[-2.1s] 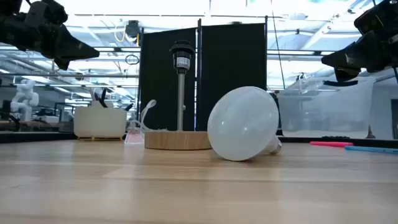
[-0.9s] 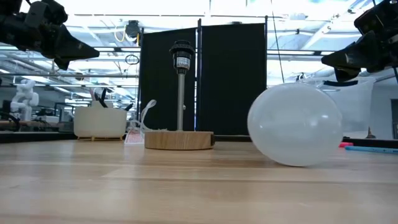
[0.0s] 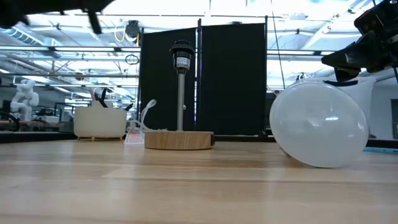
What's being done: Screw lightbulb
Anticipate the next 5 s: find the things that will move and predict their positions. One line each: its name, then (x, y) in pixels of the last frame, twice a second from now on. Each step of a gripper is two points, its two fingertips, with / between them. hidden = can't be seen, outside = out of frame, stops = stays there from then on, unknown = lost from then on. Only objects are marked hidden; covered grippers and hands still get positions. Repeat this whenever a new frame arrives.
white light bulb: (318, 124) (299, 124) (277, 124) (263, 124) (264, 124) (269, 124) (289, 124) (302, 124) (307, 124) (291, 123) (263, 121)
robot's left gripper: outside outside outside (207, 14)/(216, 8) (160, 85)/(166, 84) (154, 97)/(162, 98) (155, 106)/(160, 110) (159, 108)/(164, 112) (162, 113)/(167, 116) stops
robot's right gripper: (323, 61)/(322, 62) (323, 61)/(322, 62) (323, 61)/(322, 62) (321, 34)/(321, 34) (330, 16)/(329, 17) (284, 3)/(283, 3) (307, 68)/(277, 67) (333, 92)/(288, 87) (324, 140)/(276, 124) (294, 152)/(257, 135) (280, 148)/(254, 135)

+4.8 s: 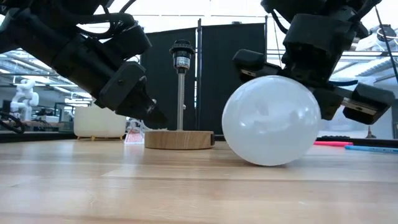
white light bulb: (271, 121) (251, 121) (240, 115) (200, 83) (168, 27) (164, 2) (176, 2) (186, 3) (188, 4) (185, 6) (183, 7)
robot's left gripper: (162, 114)/(167, 118) (161, 114)/(166, 117) (167, 108)/(173, 111) (176, 27)/(179, 21) outside outside outside outside outside outside outside
robot's right gripper: (279, 141)/(257, 130) (274, 168)/(243, 152) (257, 154)/(236, 143) (211, 114)/(199, 107) (152, 18)/(149, 20) outside outside outside outside/(180, 4) (178, 4)/(175, 11) (177, 9)/(174, 16)

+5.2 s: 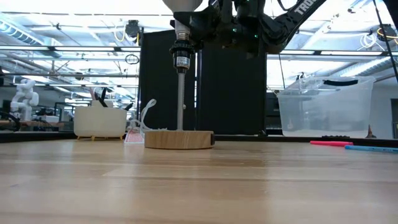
white light bulb: (182, 7) (185, 9) (194, 11) (191, 12) (187, 12) stops
robot's left gripper: outside outside outside outside (190, 1)/outside stops
robot's right gripper: (175, 14)/(172, 20) (180, 19)/(177, 25) (185, 20)/(182, 26) (181, 23)/(178, 29) (175, 22)/(173, 29) (177, 24)/(175, 33) (186, 26)/(183, 35) (209, 30)/(207, 37) (240, 39)/(240, 45) (211, 87)/(215, 92) (186, 107)/(192, 110)

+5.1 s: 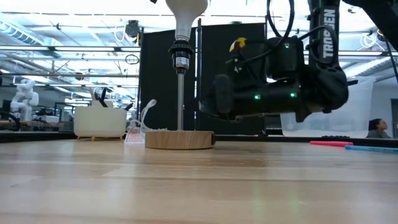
robot's left gripper: (189, 4)/outside (188, 5)/outside (188, 5)/outside (188, 5)/outside (185, 2)/outside (181, 4)/outside (183, 6)/outside outside outside outside outside
robot's right gripper: (185, 103)/(191, 106) (185, 101)/(191, 105) (171, 98)/(178, 101) (176, 101)/(177, 101) stops

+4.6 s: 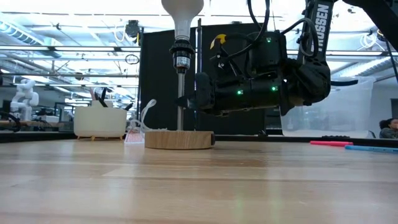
robot's left gripper: outside outside outside outside outside (142, 17)/(142, 17) outside outside outside outside outside
robot's right gripper: (176, 103)/(178, 104) (176, 102)/(178, 103) (173, 99)/(181, 102) (190, 85)/(197, 89) (218, 59)/(218, 59) (207, 40)/(207, 40) (202, 23)/(202, 23) (204, 20)/(204, 20) (205, 15)/(205, 15) (205, 11)/(205, 11) (204, 11)/(204, 11)

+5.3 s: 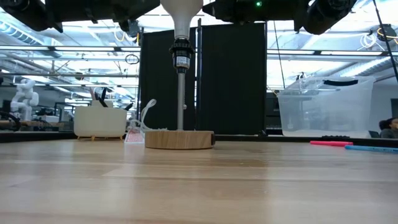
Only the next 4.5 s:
robot's left gripper: (159, 2)/(159, 2) (159, 5)/(159, 5) (159, 9)/(159, 9) outside outside outside outside outside outside outside

